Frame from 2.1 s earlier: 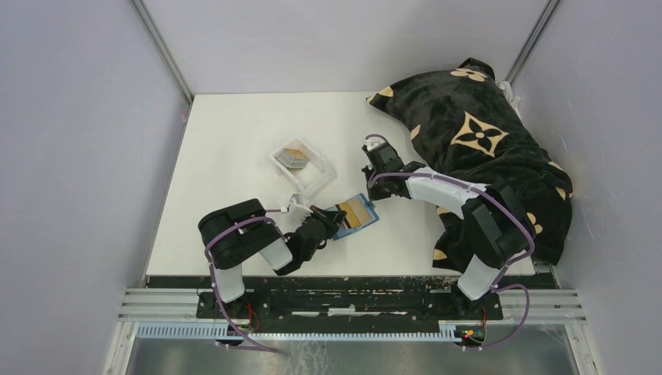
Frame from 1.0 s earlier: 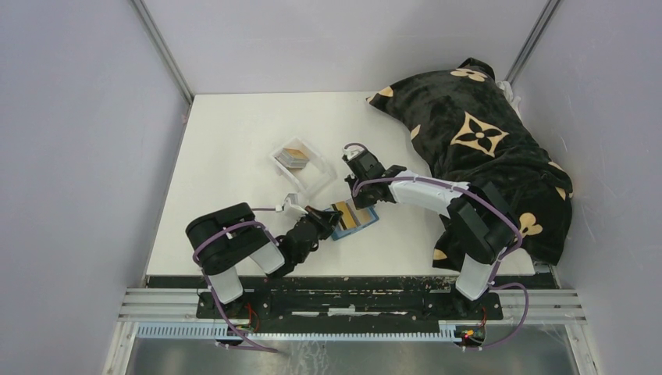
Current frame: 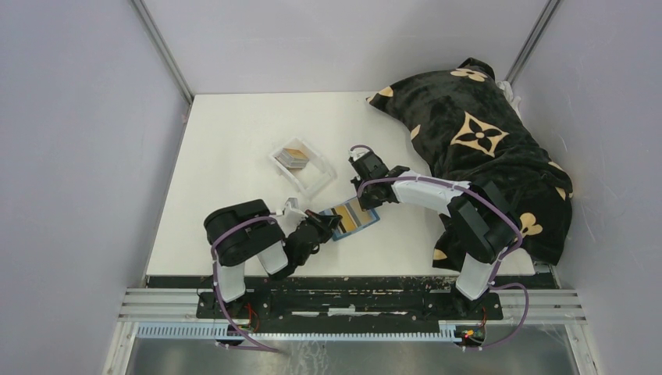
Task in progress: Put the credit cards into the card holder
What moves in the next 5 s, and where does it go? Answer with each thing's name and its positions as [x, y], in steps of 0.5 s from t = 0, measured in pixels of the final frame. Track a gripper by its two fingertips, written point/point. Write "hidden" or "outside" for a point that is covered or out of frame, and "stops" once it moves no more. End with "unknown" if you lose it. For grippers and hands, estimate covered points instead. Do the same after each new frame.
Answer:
gold credit card with black stripe: [341, 220] [342, 219] [343, 219] [344, 218] [348, 216] [350, 216] [353, 214] [355, 214] [355, 214] hidden hidden
robot's left gripper: [340, 215]/[340, 215] [342, 214]/[342, 214] [343, 213]/[343, 213] [344, 213]/[344, 213] [345, 212]/[345, 212] [348, 212]/[348, 212] [353, 212]/[353, 211] stops
robot's right gripper: [364, 206]/[364, 206] [365, 205]/[365, 205] [365, 205]/[365, 205] [365, 205]/[365, 205] [365, 205]/[365, 205] [365, 205]/[365, 205] [365, 205]/[365, 205] [361, 210]/[369, 207] [359, 215]/[367, 212] [353, 224]/[353, 224] [350, 229]/[350, 229]

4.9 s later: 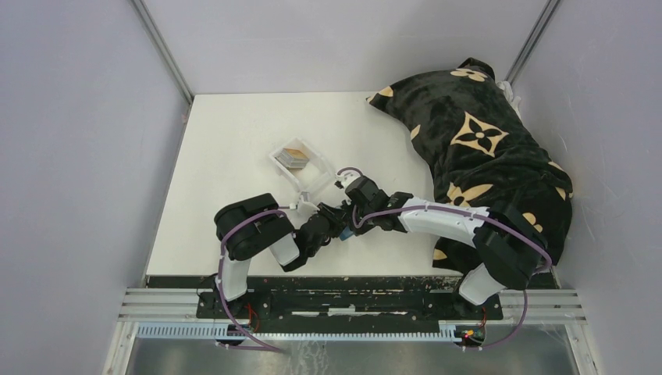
robot's left gripper: [353, 214]/[355, 212] [352, 214]/[354, 212] [352, 214]/[354, 212] [353, 214]/[354, 212] [352, 215]/[354, 213] [349, 216]/[351, 213] [345, 213]/[348, 210] [341, 212]/[345, 209] [342, 210]/[345, 208] [341, 208]/[345, 206] [342, 205]/[345, 203]
robot's right gripper: [350, 228]/[350, 228] [349, 232]/[349, 232] [351, 229]/[351, 229] [353, 225]/[353, 225] [355, 223]/[355, 223] [354, 221]/[354, 221] [352, 217]/[352, 217] [352, 215]/[353, 214] [363, 202]/[366, 201] [365, 191]/[372, 190] [365, 191]/[371, 189]

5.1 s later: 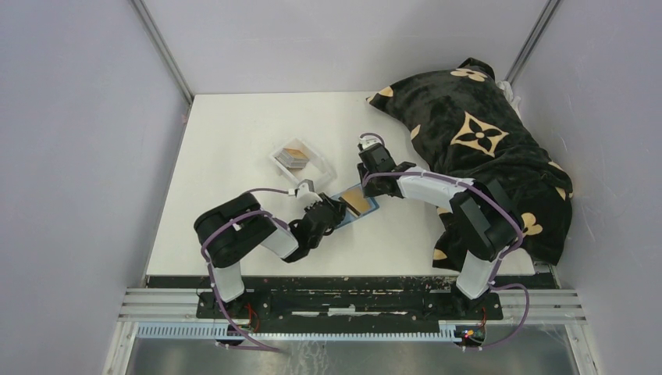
robot's left gripper: [342, 204]/[345, 203] [345, 200]/[348, 199] [347, 197]/[349, 196] [348, 196]/[351, 195] [348, 196]/[350, 195] [348, 194]/[351, 193] [353, 189]/[356, 188] [355, 191]/[358, 190] [356, 189]/[360, 188] [350, 190]/[358, 188] [345, 185]/[357, 182]
robot's right gripper: [366, 190]/[372, 189] [369, 190]/[374, 189] [369, 191]/[373, 191] [370, 189]/[378, 188] [378, 179]/[381, 178] [379, 183]/[379, 183] [377, 184]/[377, 184] [377, 184]/[377, 184] [377, 184]/[377, 184] [373, 183]/[380, 183] [374, 176]/[385, 174]

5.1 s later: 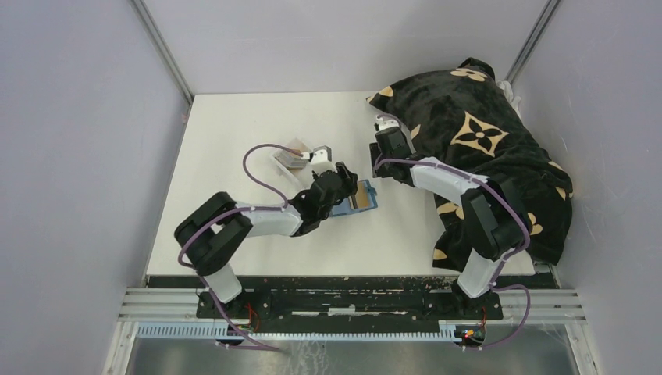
blue card holder: [351, 199] [351, 199] [351, 199] [351, 199] [351, 199] [352, 199] [354, 197] [358, 197] [363, 196] stops
robot's left gripper: [343, 178]/[356, 176] [311, 205]/[325, 202] [312, 211]/[327, 206] [323, 205]/[337, 199] [326, 202]/[340, 196] [327, 202]/[341, 196] [330, 197]/[344, 191] [334, 190]/[348, 186] [349, 185]/[362, 182] [359, 182]/[373, 178] [355, 181]/[368, 176]
robot's right gripper: [376, 169]/[388, 167] [373, 162]/[393, 161] [366, 165]/[388, 166] [366, 182]/[386, 181] [364, 190]/[383, 185] [370, 188]/[381, 184] [373, 186]/[380, 184] [376, 184]/[378, 183] [377, 184]/[377, 184] [382, 181]/[382, 181] [382, 180]/[382, 180]

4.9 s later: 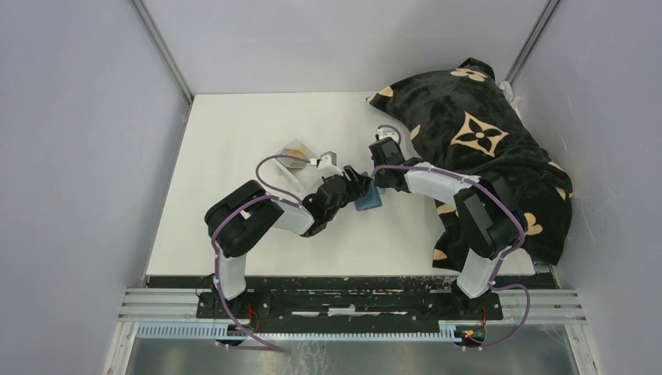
robot's right gripper: [382, 180]/[382, 180] [383, 180]/[383, 180] [385, 179]/[385, 179] [385, 178]/[385, 178] [385, 180]/[385, 180] [376, 183]/[376, 183] [369, 190]/[369, 190] [364, 192]/[365, 192] [364, 193]/[367, 192] [362, 191]/[367, 190] [364, 188]/[372, 185]

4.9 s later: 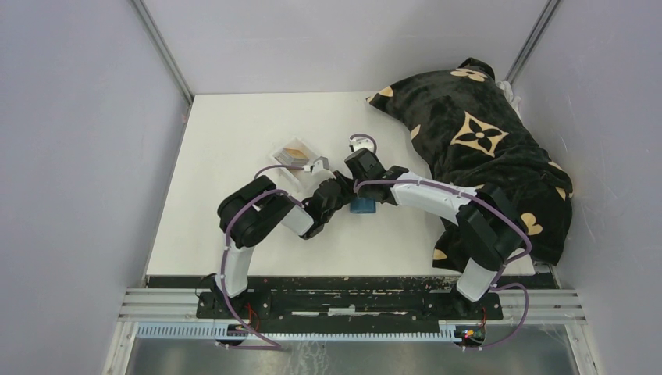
robot's left gripper: [358, 183]/[360, 182] [360, 180]/[364, 179] [346, 189]/[351, 187] [347, 189]/[352, 187] [349, 190]/[353, 189] [349, 193]/[354, 192] stops

